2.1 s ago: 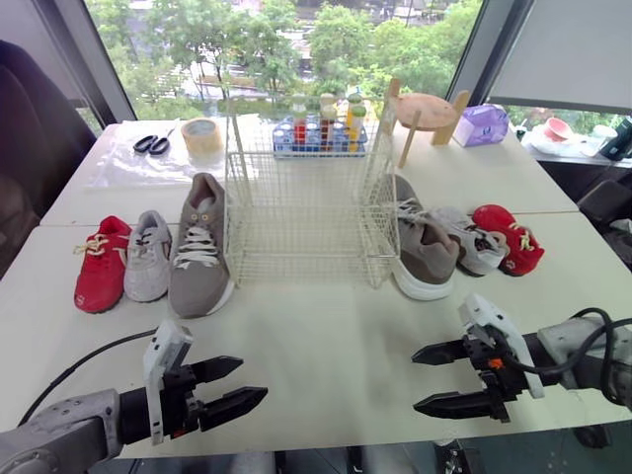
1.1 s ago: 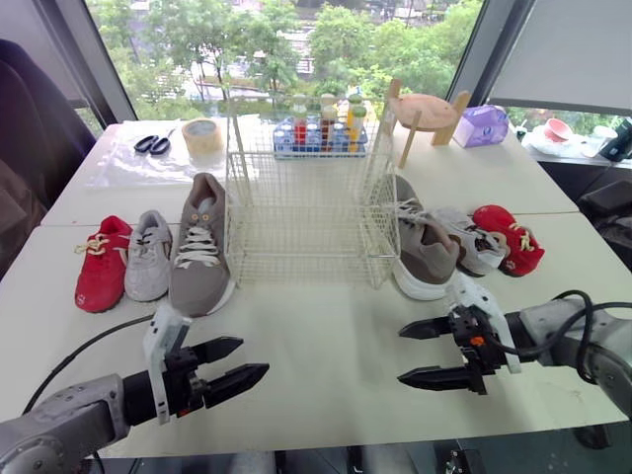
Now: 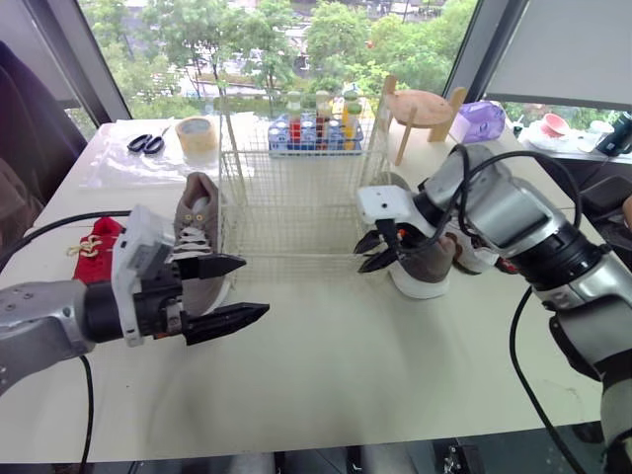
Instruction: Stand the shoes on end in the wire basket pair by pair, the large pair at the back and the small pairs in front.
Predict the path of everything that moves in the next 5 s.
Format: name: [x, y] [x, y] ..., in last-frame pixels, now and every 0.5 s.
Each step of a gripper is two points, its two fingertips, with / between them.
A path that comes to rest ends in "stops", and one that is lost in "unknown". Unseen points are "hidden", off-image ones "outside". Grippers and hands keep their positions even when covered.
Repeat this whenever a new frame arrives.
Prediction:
white wire basket: [308, 196] [302, 200] [296, 205] stops
large grey sneaker: [416, 239] [416, 239] [416, 239] [416, 239] [414, 238] [425, 197] [458, 44] [348, 70] [322, 84] [313, 83] [304, 84]
left gripper: [247, 262]/[271, 307] [251, 261]/[274, 304] [256, 261]/[278, 300] [295, 292]/[313, 329] [294, 304]/[312, 340] [266, 254]/[281, 277] [179, 68]/[171, 40] [179, 45]/[174, 12] [186, 49]/[188, 24] [185, 66]/[186, 44] [196, 75]/[202, 55]
right gripper: [354, 252]/[357, 272] [351, 222]/[350, 252] [348, 192]/[343, 233] [450, 218]/[413, 230] [434, 234]/[410, 243] [457, 191]/[447, 195] [518, 16]/[504, 19] [422, 31]/[405, 45] [400, 47]/[382, 67] [396, 47]/[377, 69] [388, 48]/[372, 71]

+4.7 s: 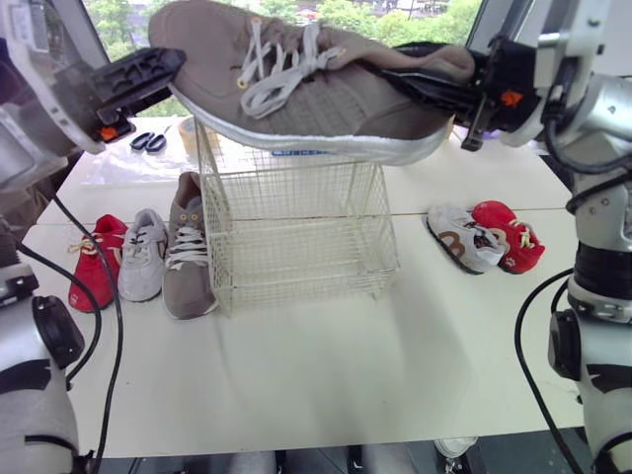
large grey sneaker: [308, 83] [301, 84] [277, 41] [293, 32] [341, 40] [342, 31] [345, 70] [334, 133] stops
left gripper: [186, 79]/[186, 55] [202, 73]/[212, 54] [196, 57]/[199, 36] [212, 68]/[214, 48] [252, 120]/[259, 108] [262, 170]/[275, 169] [250, 218]/[275, 228] [244, 256]/[278, 275] [218, 230]/[253, 242] [151, 188]/[156, 181] [175, 199]/[181, 193]
right gripper: [393, 48]/[373, 71] [385, 47]/[371, 71] [381, 57]/[381, 38] [377, 55]/[382, 17] [384, 27]/[386, 10] [391, 15]/[390, 23] [376, 54]/[364, 79] [351, 87]/[338, 136] [405, 50]/[394, 93] [405, 137]/[413, 205] [371, 193]/[374, 259]

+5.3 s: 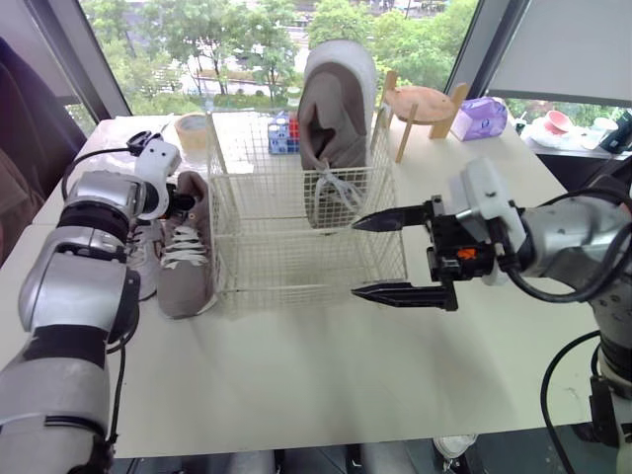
white wire basket: [304, 210] [308, 208] [319, 209] [319, 209] [315, 210] [317, 210] [318, 208] [318, 206] [318, 204] stops
large grey sneaker: [335, 133] [342, 129] [354, 135] [354, 135] [356, 136] [363, 138] [363, 136] [361, 134] [360, 132] [358, 129] [356, 127]
large grey sneaker: [188, 248] [128, 99] [202, 30] [243, 63] [266, 132] [288, 136] [292, 135] [291, 134] [290, 132] stops
small white sneaker: [142, 257] [139, 245] [156, 238] hidden hidden [156, 242] [154, 243] [151, 245] [148, 246] [145, 247] [142, 249]
left gripper: [190, 205]/[196, 200] [104, 54]/[116, 47] [133, 0]/[153, 0] [199, 8]/[220, 10] [235, 136]/[262, 150] [223, 216]/[250, 221] [230, 240]/[257, 248] [240, 250]/[268, 264] [251, 260]/[280, 281] [261, 270]/[291, 297] [272, 280]/[302, 313]
right gripper: [351, 226]/[351, 291] [352, 226]/[350, 289] [351, 218]/[351, 277] [352, 217]/[349, 273] [376, 204]/[366, 253] [478, 162]/[454, 175] [480, 167]/[457, 174] [458, 185]/[439, 192] [435, 202]/[421, 210] [412, 220]/[403, 228] [389, 237]/[384, 247]

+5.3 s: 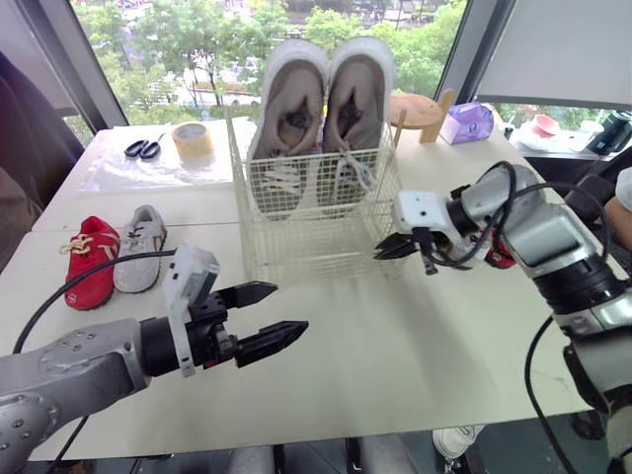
large grey sneaker: [287, 128] [299, 123] [300, 121] stops
small white sneaker: [465, 239] [465, 239] [465, 239] [465, 239] [463, 240] [472, 187] [419, 55] [369, 41] [337, 15] [291, 4] [331, 26]
left gripper: [278, 286]/[309, 323] [293, 288]/[320, 324] [310, 292]/[335, 329] [311, 297]/[337, 333] [304, 299]/[333, 333] [272, 225]/[298, 247] [233, 60]/[231, 44] [274, 43]/[276, 16] [261, 9]/[257, 4] [226, 0]/[220, 0] [267, 46]/[271, 29]
right gripper: [375, 248]/[373, 258] [428, 203]/[411, 220] [490, 204]/[456, 222] [507, 245]/[468, 259] [488, 253]/[454, 261] [489, 196]/[462, 203] [434, 69]/[405, 91] [394, 62]/[361, 91] [419, 56]/[382, 98] [384, 66]/[387, 40] [380, 19]/[400, 5]

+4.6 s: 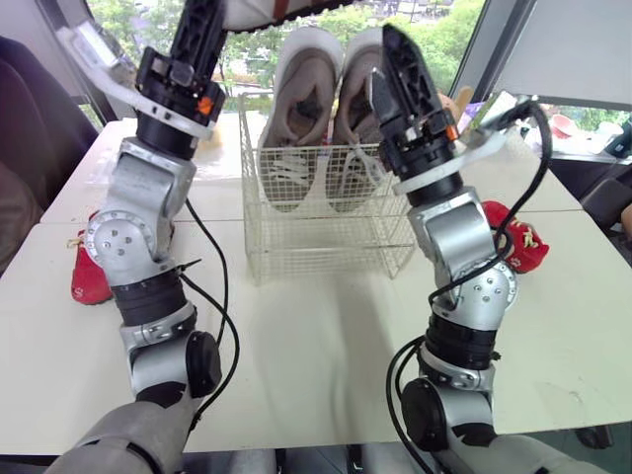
small white sneaker: [281, 3] [344, 32] [354, 38] [420, 57] [393, 149] [363, 183] [366, 188] stops
small white sneaker: [145, 247] [145, 247] [145, 247] [145, 247] [145, 247] [145, 247] [145, 247] [145, 247] [143, 248] [126, 135] [205, 83]
left gripper: [219, 0]/[212, 0] [278, 57]/[285, 37] [273, 89]/[285, 75] [247, 186]/[275, 183] [230, 224]/[264, 228] [229, 234]/[264, 243] [140, 196]/[152, 191] [146, 208]/[144, 198] [150, 230]/[148, 212] [118, 126]/[115, 90] [198, 101]/[168, 28]
right gripper: [373, 69]/[386, 25] [382, 7]/[403, 0] [399, 18]/[411, 1] [446, 32]/[451, 5] [397, 111]/[391, 139] [376, 118]/[373, 169] [354, 170]/[372, 240] [339, 205]/[355, 273] [334, 207]/[342, 271] [346, 190]/[348, 251] [349, 176]/[344, 229]

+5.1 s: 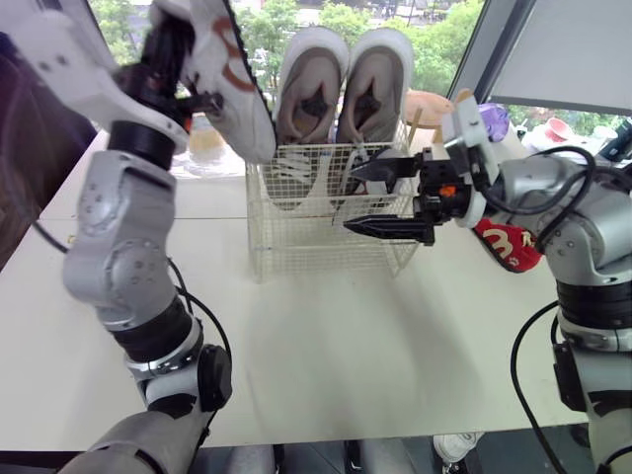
small white sneaker: [225, 77] [262, 131] [274, 157] [278, 176] [281, 188] stops
small red sneaker: [507, 238] [507, 238] [507, 238] [507, 238] [507, 238] [507, 238] [507, 238] [506, 237] [486, 206] [440, 132] [393, 58]
left gripper: [219, 102]/[183, 20] [269, 164]/[246, 95] [266, 190]/[262, 150] [250, 206]/[266, 199] [256, 227]/[291, 253] [317, 252]/[342, 290] [343, 265]/[369, 302] [331, 273]/[361, 309] [310, 235]/[334, 266] [279, 145]/[286, 164] [248, 54]/[238, 61]
right gripper: [350, 173]/[343, 224] [367, 168]/[356, 218] [370, 173]/[358, 220] [370, 180]/[358, 223] [393, 180]/[376, 213] [488, 192]/[454, 214] [577, 230]/[526, 232] [549, 245]/[507, 248] [513, 213]/[475, 222] [462, 139]/[428, 156] [411, 64]/[381, 91]

